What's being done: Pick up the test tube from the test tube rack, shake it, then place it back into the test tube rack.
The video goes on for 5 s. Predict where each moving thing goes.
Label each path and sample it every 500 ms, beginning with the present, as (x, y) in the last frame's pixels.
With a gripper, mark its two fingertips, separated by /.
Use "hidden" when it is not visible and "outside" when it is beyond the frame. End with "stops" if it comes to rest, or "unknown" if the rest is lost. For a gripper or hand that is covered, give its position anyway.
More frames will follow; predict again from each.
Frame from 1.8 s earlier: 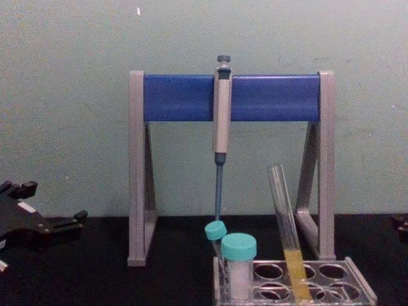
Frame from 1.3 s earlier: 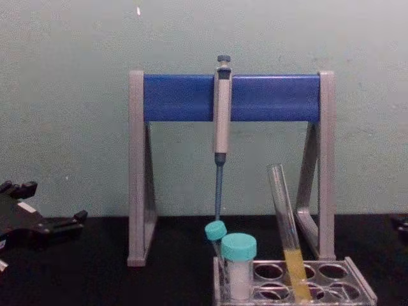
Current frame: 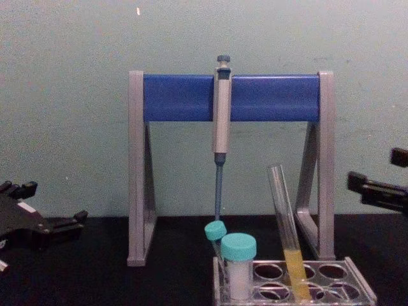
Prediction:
glass test tube with yellow liquid: (291, 241) (291, 241) (291, 241) (291, 241) (291, 241) (291, 241) (291, 241) (291, 240) (292, 238) (300, 219) (311, 188)
robot's right gripper: (352, 178)/(394, 153) (288, 181)/(324, 157) (263, 202)/(297, 178) (258, 209)/(292, 185) (258, 210)/(292, 187) (258, 210)/(293, 187) (263, 205)/(286, 190) (273, 200)/(281, 194) (273, 200)/(281, 194) (281, 176)/(289, 172) (300, 119)/(309, 115)

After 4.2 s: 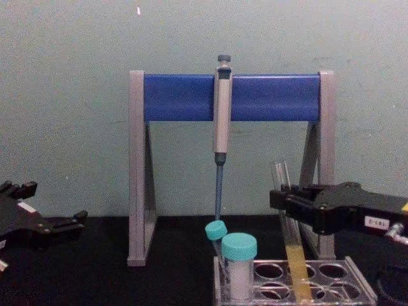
glass test tube with yellow liquid: (293, 237) (304, 206) (316, 175) (328, 151) (340, 156) (353, 161) (354, 161) (318, 150) (330, 161) (358, 168) (337, 154)
robot's right gripper: (275, 195)/(283, 190) (288, 153)/(296, 149) (311, 109)/(320, 105) (315, 107)/(324, 103) (303, 111)/(310, 108) (343, 134)/(350, 130) (336, 117)/(345, 111) (304, 100)/(312, 97) (322, 111)/(328, 109) (348, 122)/(356, 118) (315, 104)/(323, 101)

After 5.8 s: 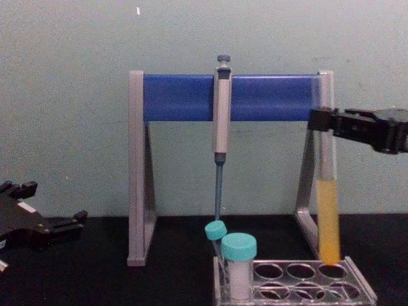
glass test tube with yellow liquid: (326, 170) (318, 160) (311, 150) (306, 156) (314, 166) (307, 181) (302, 191) (299, 200) (296, 213) (295, 224) (293, 232)
robot's right gripper: (313, 116)/(318, 113) (334, 119)/(342, 114) (296, 105)/(304, 101) (300, 104)/(305, 101) (309, 114)/(314, 111) (298, 134)/(304, 130) (293, 144)/(299, 141) (289, 154)/(295, 150) (283, 167)/(289, 163) (281, 180)/(287, 175) (278, 189)/(284, 184)

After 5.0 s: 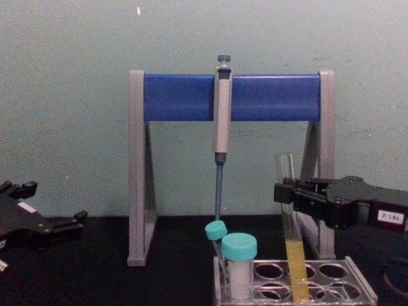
robot's right gripper: (278, 189)/(284, 184) (277, 194)/(283, 189) (276, 198)/(282, 192) (276, 200)/(282, 194) (276, 199)/(282, 194) (273, 200)/(282, 192) (265, 205)/(287, 187) (264, 208)/(290, 185) (264, 207)/(290, 185) (279, 168)/(308, 147) (336, 153)/(377, 137)

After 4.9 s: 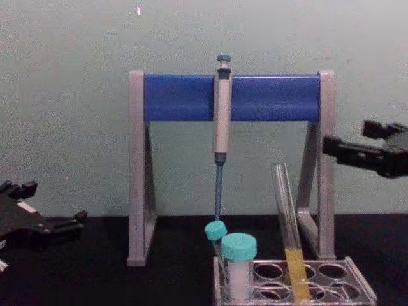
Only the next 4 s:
robot's right gripper: (328, 144)/(367, 127) (355, 215)/(402, 200) (357, 232)/(403, 218) stops

